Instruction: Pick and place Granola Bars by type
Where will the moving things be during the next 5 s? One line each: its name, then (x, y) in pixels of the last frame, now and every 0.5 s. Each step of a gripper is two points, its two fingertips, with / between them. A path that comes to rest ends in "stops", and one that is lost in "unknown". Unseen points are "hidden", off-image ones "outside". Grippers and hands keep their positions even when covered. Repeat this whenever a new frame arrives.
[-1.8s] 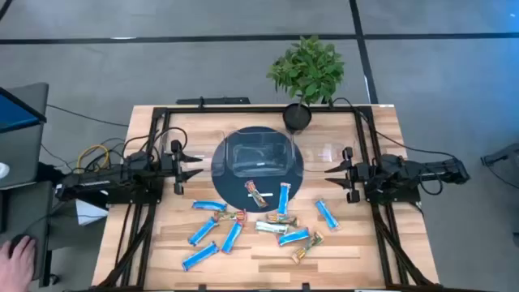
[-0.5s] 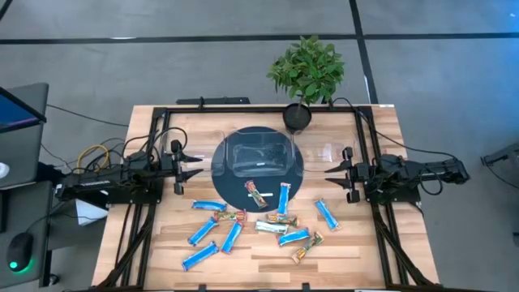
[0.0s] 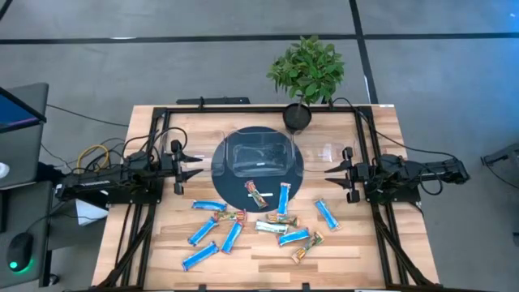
robot's left gripper: (203, 161)/(204, 169) (202, 160)/(203, 169) (199, 153)/(200, 162) stops
robot's right gripper: (325, 179)/(324, 173) (325, 179)/(324, 173) (330, 172)/(329, 167) (339, 174)/(337, 168) (303, 193)/(301, 186) (301, 193)/(305, 188) (326, 208)/(331, 204) (319, 218)/(330, 211) (323, 220)/(333, 214) (325, 217)/(333, 212) (325, 217)/(327, 215)

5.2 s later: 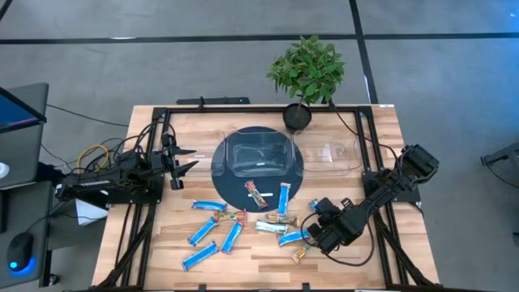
blue granola bar: (323, 213) (321, 213) (321, 213) (310, 213) (295, 204) (279, 192) (268, 167) (262, 140) (262, 149) stops
robot's left gripper: (196, 151)/(198, 160) (196, 151)/(198, 160) (196, 151)/(198, 160) (196, 151)/(198, 160) (196, 151)/(198, 160) (196, 151)/(198, 160) (196, 151)/(198, 160) (196, 151)/(198, 160) (196, 151)/(198, 160) (197, 152)/(199, 161) (199, 178)/(196, 187)
robot's right gripper: (323, 217)/(326, 215) (322, 217)/(325, 215) (322, 217)/(325, 215) (313, 218)/(315, 215) (296, 205)/(297, 202) (281, 196)/(282, 193) (268, 167)/(269, 164) (262, 144)/(264, 141) (261, 144)/(266, 136) (254, 175)/(258, 163) (268, 207)/(270, 196)

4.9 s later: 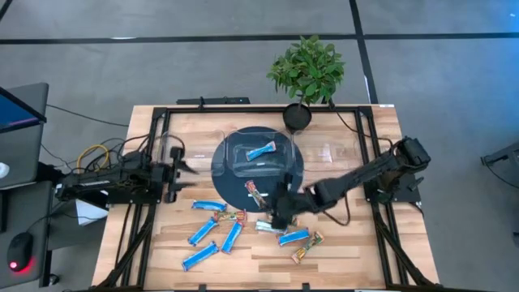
blue granola bar: (209, 206) (209, 206) (209, 206) (209, 206) hidden hidden hidden hidden (203, 148) (200, 140) hidden
robot's left gripper: (198, 176)/(197, 185) (204, 181)/(202, 190) (224, 188)/(221, 197) (215, 201)/(213, 209) (210, 201)/(209, 209) (211, 202)/(209, 208) (212, 205)/(212, 206) (224, 175)/(224, 176) (197, 142)/(198, 144) (197, 138)/(199, 141) (192, 135)/(195, 142)
robot's right gripper: (264, 204)/(266, 193) (276, 207)/(278, 196) (280, 202)/(282, 193) stops

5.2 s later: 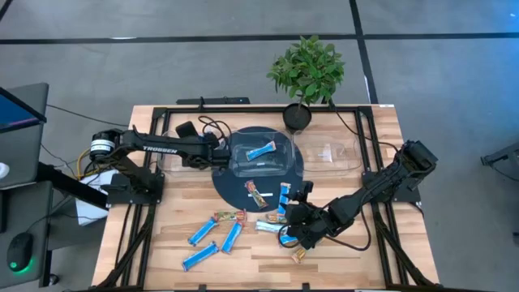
green and orange granola bar: (281, 219) (281, 219) (281, 219) (281, 219) (281, 219) (281, 219) (281, 219) (281, 219) (278, 220) (269, 205) (263, 153)
robot's left gripper: (191, 136)/(196, 145) (190, 137)/(193, 147) (198, 136)/(201, 145) (200, 139)/(202, 149) (207, 159)/(210, 171) (217, 187)/(218, 198) stops
robot's right gripper: (281, 203)/(283, 195) (281, 203)/(283, 195) (281, 203)/(283, 195) (281, 204)/(283, 197) (283, 204)/(284, 197) (286, 220)/(287, 212) (282, 225)/(283, 218) (286, 223)/(286, 216) (289, 222)/(289, 219) (272, 204)/(272, 201) (267, 157)/(267, 154)

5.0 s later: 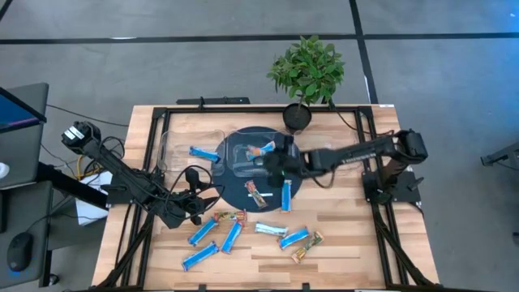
robot's left gripper: (217, 186)/(218, 197) (217, 186)/(218, 197) (217, 186)/(218, 197) (217, 186)/(218, 197) (217, 198)/(216, 210) (214, 214)/(211, 225) (205, 217)/(205, 228) (204, 222)/(203, 232) (207, 229)/(207, 240) (202, 230)/(204, 244) (199, 228)/(199, 239)
robot's right gripper: (267, 157)/(267, 154) (264, 153)/(264, 150) (264, 153)/(264, 148) (259, 167)/(259, 155) (263, 208)/(261, 197) (271, 213)/(270, 204) (267, 205)/(267, 196) (267, 204)/(266, 195) (266, 203)/(265, 194) (264, 194)/(262, 186) (265, 202)/(263, 194)

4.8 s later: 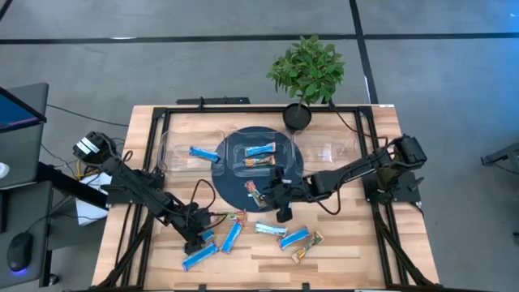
blue granola bar: (200, 238) (198, 233) hidden hidden hidden hidden hidden hidden hidden hidden (212, 151)
robot's left gripper: (200, 229)/(201, 242) (198, 224)/(198, 233) (193, 204)/(194, 209) (205, 181)/(205, 184) (196, 146)/(197, 148) (196, 143)/(197, 147) (196, 139)/(197, 146) (202, 144)/(202, 151) (198, 146)/(198, 153) (207, 167)/(208, 175) (206, 185)/(207, 193)
robot's right gripper: (264, 199)/(263, 191) (265, 202)/(263, 195) (265, 202)/(264, 195) (265, 203)/(264, 195) (266, 207)/(265, 199) (267, 210)/(266, 202) (268, 209)/(267, 202) (268, 209)/(267, 202) (269, 209)/(269, 202) (279, 199)/(281, 193) (262, 199)/(264, 192)

